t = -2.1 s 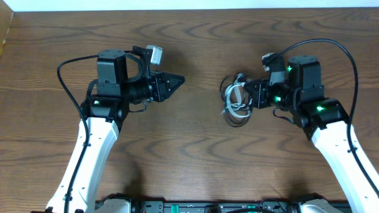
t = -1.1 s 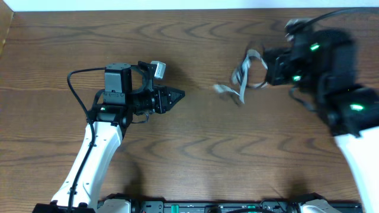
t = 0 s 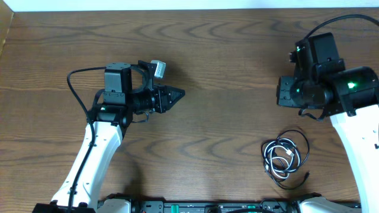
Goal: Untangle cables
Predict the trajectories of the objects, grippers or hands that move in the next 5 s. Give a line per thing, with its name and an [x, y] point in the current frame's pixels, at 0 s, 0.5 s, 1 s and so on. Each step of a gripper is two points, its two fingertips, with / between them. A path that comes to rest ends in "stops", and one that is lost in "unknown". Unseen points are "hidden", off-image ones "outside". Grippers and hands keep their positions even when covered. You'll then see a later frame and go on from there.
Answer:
white cable: [282, 158] [282, 158] [282, 158] [282, 158] [282, 158] [270, 142] [251, 110] [244, 93] [239, 93] [233, 91] [230, 91]
black cable: [286, 159] [286, 159] [286, 159] [286, 159] [286, 159] [273, 144] [251, 113] [242, 98] [237, 97] [233, 95] [232, 93]
robot's left gripper: [181, 91]/[184, 92] [181, 91]/[184, 92] [181, 91]/[184, 92] [181, 91]/[184, 92] [181, 93]/[184, 94] [181, 93]/[184, 94] [181, 94]/[184, 95] [183, 99]/[186, 100] [207, 104]/[213, 109] [207, 101]/[213, 107] [211, 98]/[217, 103]
robot's right gripper: [279, 94]/[290, 96] [265, 117]/[280, 119] [267, 145]/[281, 152] [269, 148]/[269, 148] [264, 148]/[274, 154] [266, 151]/[266, 151] [241, 108]/[241, 108] [237, 97]/[237, 97] [232, 100]/[232, 100] [226, 96]/[226, 96] [224, 95]/[224, 95]

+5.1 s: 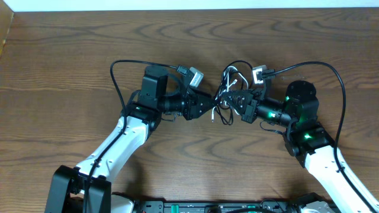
white cable: [229, 91] [229, 91] [230, 93] [235, 103] [241, 114] [232, 110] [224, 108] [218, 106] [220, 103] [219, 101] [214, 101]
black cable: [232, 92] [231, 93] [230, 96] [233, 108] [235, 121] [230, 118] [224, 117] [222, 117] [232, 118] [240, 116] [248, 111]
robot's left gripper: [212, 97]/[218, 103] [215, 96]/[220, 102] [219, 93]/[219, 94] [208, 87]/[208, 87] [207, 86]/[207, 87] [206, 87]/[207, 88] [205, 84]/[206, 85] [207, 85]/[207, 86] [206, 86]/[206, 87] [160, 74]/[161, 75] [139, 76]/[139, 76]
robot's right gripper: [224, 95]/[224, 95] [224, 95]/[224, 95] [224, 95]/[224, 95] [239, 105]/[239, 105] [259, 121]/[259, 121] [257, 117]/[281, 128] [249, 114]/[271, 122] [223, 117]/[245, 120] [242, 131]/[269, 138] [268, 130]/[294, 144] [284, 129]/[306, 149]

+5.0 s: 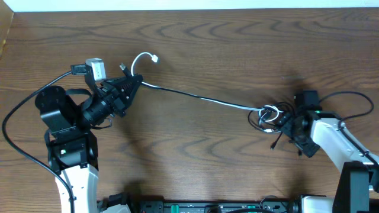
white cable: [214, 101] [214, 99] [205, 111] [215, 117] [222, 120] [214, 123] [210, 125] stops
black cable: [248, 111] [250, 109] [232, 112] [220, 114] [221, 116] [219, 122] [219, 125] [221, 125] [220, 125] [219, 123] [217, 121]
robot's left gripper: [139, 76]/[139, 76] [133, 78]/[133, 78] [147, 82]/[148, 82] [176, 88]/[178, 89] [197, 92]/[201, 94] [206, 95]/[210, 98] [200, 99]/[204, 101] [204, 108]/[210, 110] [213, 117]/[217, 117] [209, 114]/[213, 114] [210, 115]/[211, 115]
robot's right gripper: [284, 129]/[306, 149] [285, 120]/[304, 139] [251, 95]/[265, 100] [237, 92]/[247, 92] [231, 97]/[243, 99] [232, 102]/[247, 106] [235, 115]/[257, 121] [253, 119]/[277, 132] stops

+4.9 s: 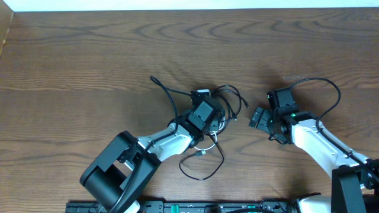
white cable: [209, 125] [207, 122] [205, 105] [205, 104] [212, 105] [220, 109] [209, 105] [205, 99] [198, 100] [199, 102] [207, 106]
black cable: [217, 121] [217, 121] [221, 111] [221, 112] [223, 115] [239, 119] [257, 119] [278, 120] [304, 121] [309, 123] [283, 109]
robot's left gripper: [209, 115]/[211, 115] [214, 105]/[215, 105] [213, 91]/[214, 91] [217, 94]/[218, 94] [214, 95]/[215, 95] [193, 90]/[194, 90] [142, 74]/[143, 74] [117, 72]/[118, 72] [109, 77]/[110, 76] [107, 80]/[109, 79] [117, 86]/[127, 79]
robot's right gripper: [254, 121]/[279, 133] [242, 117]/[266, 123] [227, 111]/[247, 111] [216, 101]/[237, 101] [227, 97]/[227, 97] [255, 112]/[255, 112] [286, 119]/[286, 119] [305, 124]/[305, 124] [331, 136]/[331, 136] [333, 137]/[333, 137] [300, 113]/[300, 113]

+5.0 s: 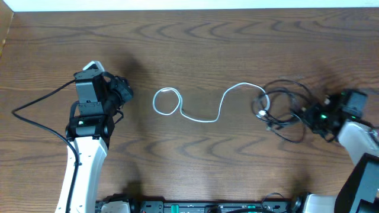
white cable: [207, 106] [201, 106] [200, 100] [197, 99] [196, 99] [195, 97] [193, 96] [193, 96] [193, 98] [195, 102] [198, 107]
black cable: [283, 109] [236, 96] [237, 95] [241, 95] stops
robot's left gripper: [117, 86]/[127, 79] [147, 86]/[159, 82] [187, 89]/[201, 89] [208, 96]/[221, 99] [205, 110]/[218, 116] [200, 110]/[201, 110] [189, 106]/[199, 110] [188, 109]/[201, 114] [198, 112]/[210, 118] [202, 118]/[213, 124] [208, 121]/[217, 127]
robot's right gripper: [300, 113]/[300, 113] [251, 89]/[251, 89] [251, 87]/[251, 87] [255, 91]/[255, 91] [257, 92]/[257, 92] [257, 92]/[257, 92] [260, 95]/[260, 95] stops

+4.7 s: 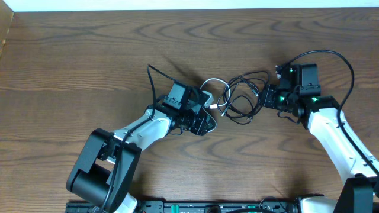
white cable: [197, 105] [198, 108] [201, 110] [205, 113] [206, 114] [199, 109] [191, 103] [184, 102] [156, 109] [124, 118] [127, 115]
black cable: [243, 98] [243, 98] [243, 98] [243, 98] [243, 98] [243, 98] [243, 99] [266, 107] [278, 107] [285, 104] [252, 102]
robot's left gripper: [205, 121]/[215, 127] [211, 120]/[220, 126] [215, 124]/[222, 126] [224, 127]/[232, 125] [228, 126]/[235, 122] [224, 142]/[233, 143] [209, 129]/[210, 129] [166, 103]/[167, 103] [123, 100]/[124, 100] [139, 100]/[140, 99] [173, 103]/[187, 98]
robot's right gripper: [260, 95]/[260, 95] [260, 94]/[260, 94] [260, 94]/[260, 94] [260, 94]/[260, 94] [260, 95]/[260, 95] [260, 95]/[260, 95] [260, 95]/[260, 95] [291, 109]/[291, 109] [328, 126]/[328, 126] [307, 109]/[307, 109] [260, 97]/[260, 97]

